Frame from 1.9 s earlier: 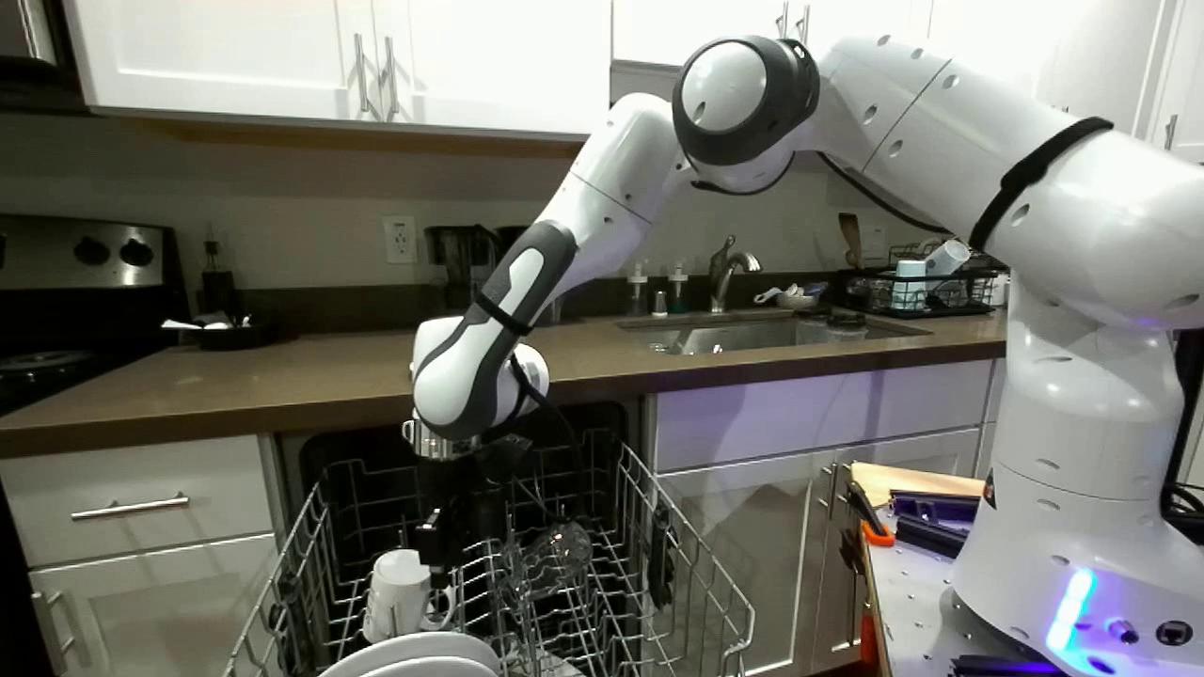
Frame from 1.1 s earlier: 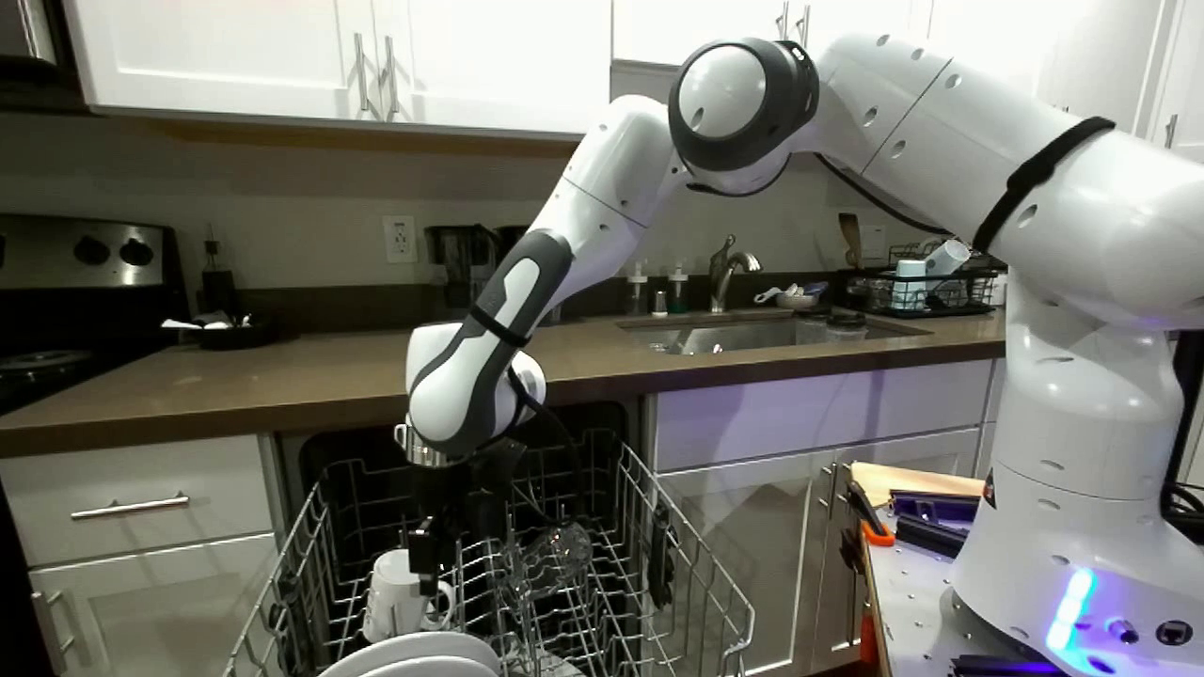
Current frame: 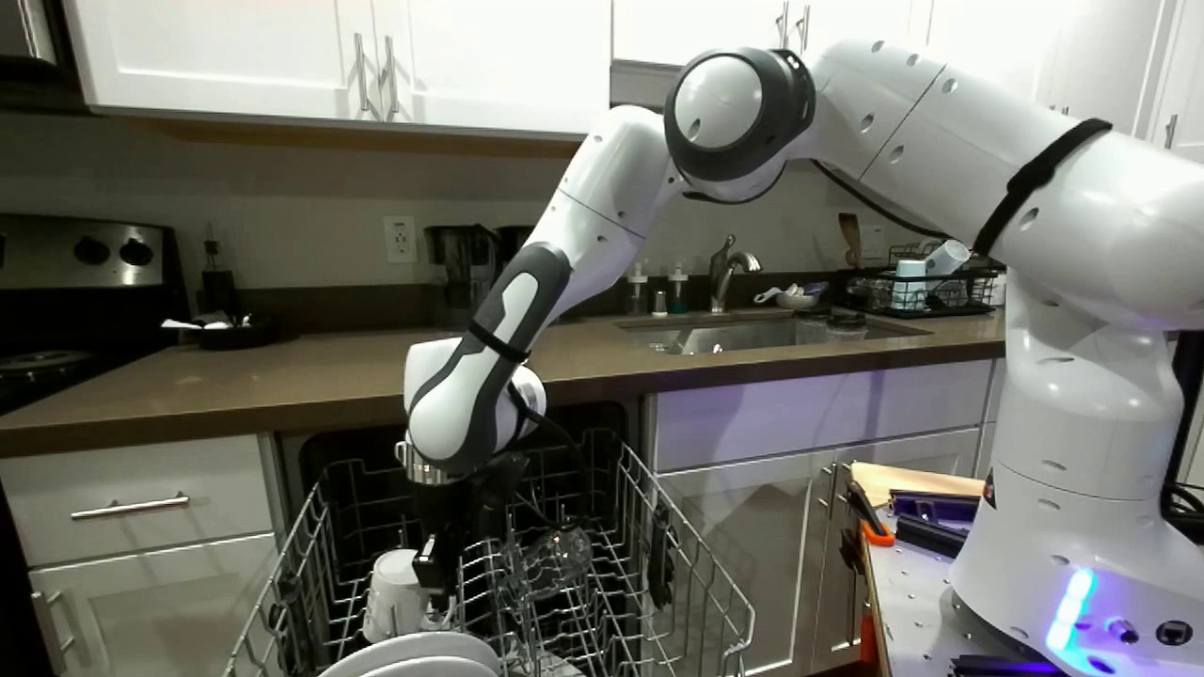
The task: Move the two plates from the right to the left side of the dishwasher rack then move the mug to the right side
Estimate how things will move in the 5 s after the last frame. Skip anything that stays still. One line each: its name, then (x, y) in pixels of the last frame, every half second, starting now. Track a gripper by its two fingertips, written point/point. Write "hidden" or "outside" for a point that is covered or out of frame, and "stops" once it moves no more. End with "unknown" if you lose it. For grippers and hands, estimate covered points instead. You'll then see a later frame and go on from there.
gripper: (448, 595)/(441, 607) (452, 584)/(437, 609) (453, 577)/(436, 604) (447, 579)/(429, 608) (444, 582)/(427, 611) (449, 576)/(430, 609) (447, 575)/(429, 607) (443, 572)/(423, 606) (450, 566)/(433, 598) (452, 581)/(443, 598) (451, 586)/(447, 594)

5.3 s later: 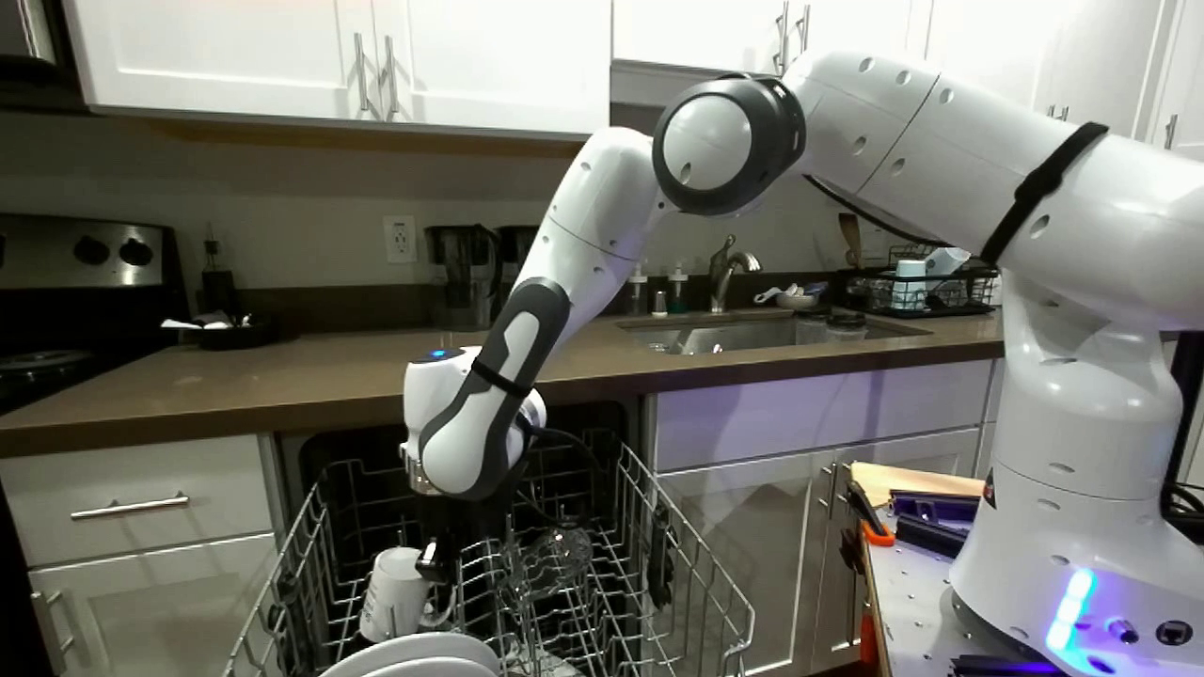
white mug: (399, 596) (395, 594) (396, 590) (399, 580) (405, 561) (412, 551) (422, 545) (440, 540) (469, 550) (499, 559) (526, 569)
gripper: (450, 585)/(446, 593) (441, 580)/(436, 588) (436, 572)/(432, 581) (442, 561)/(438, 570) (444, 535)/(440, 544) (453, 523)/(450, 531) (462, 516)/(459, 524) (484, 512)/(481, 520) (514, 521)/(513, 530) (546, 527)/(545, 536) (576, 540)/(576, 549)

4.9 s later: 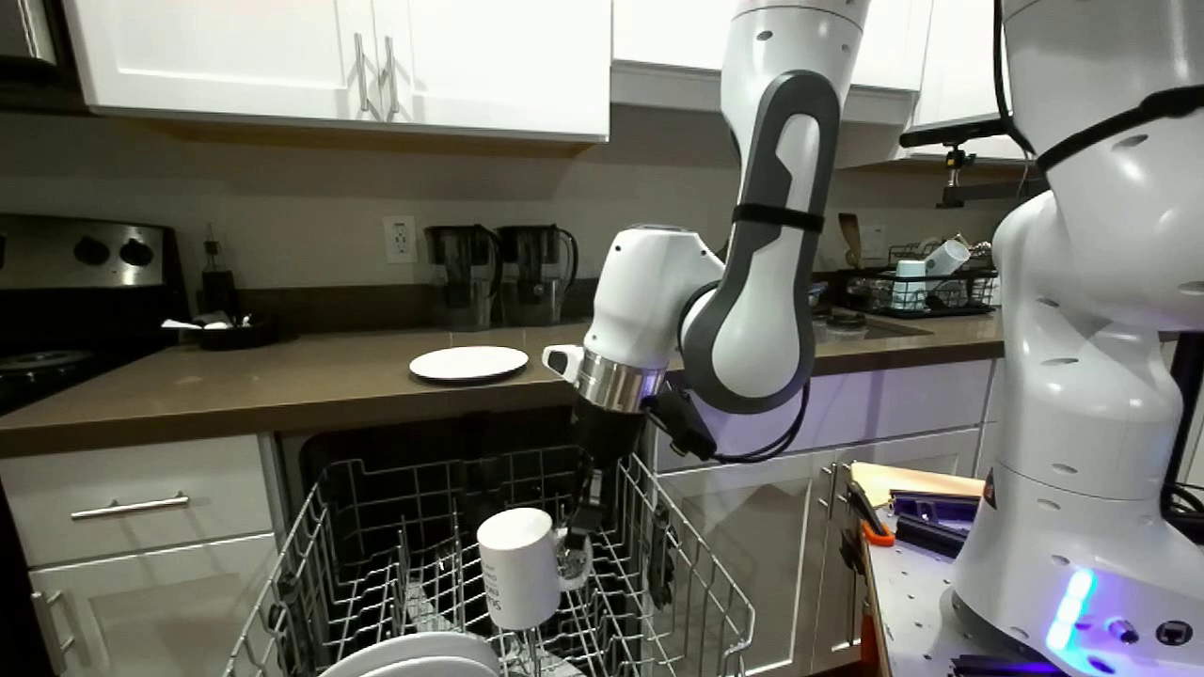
white mug: (525, 568) (533, 578) (546, 589) (553, 596) (558, 603) (563, 611) (565, 621) (557, 637) (545, 661) (554, 672) (558, 674)
gripper: (572, 538)/(572, 547) (580, 551)/(579, 560) (593, 566)/(592, 575) (601, 574)/(599, 583) (603, 570)/(600, 579) (609, 578)/(606, 586) (613, 596)/(610, 605) (600, 610)/(597, 620) (588, 647)/(584, 657) (601, 648)/(594, 673) (602, 610)/(587, 661)

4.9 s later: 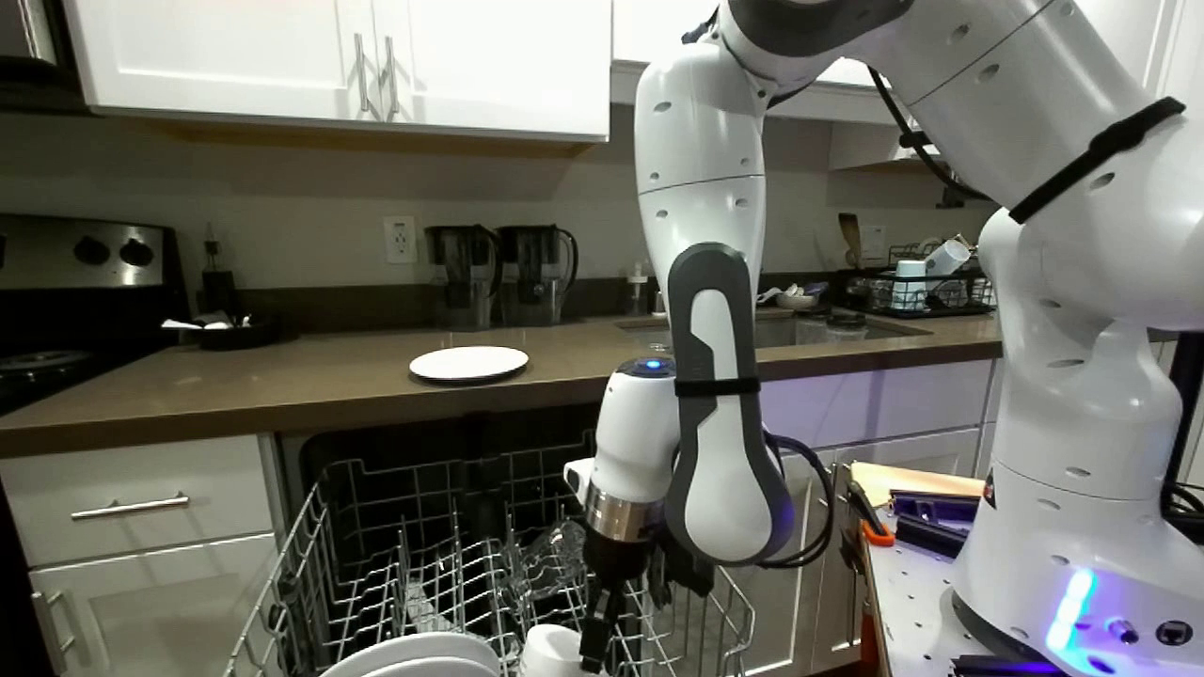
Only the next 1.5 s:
gripper: (604, 623)/(591, 668) (609, 586)/(595, 641) (615, 543)/(609, 593) (609, 501)/(604, 546)

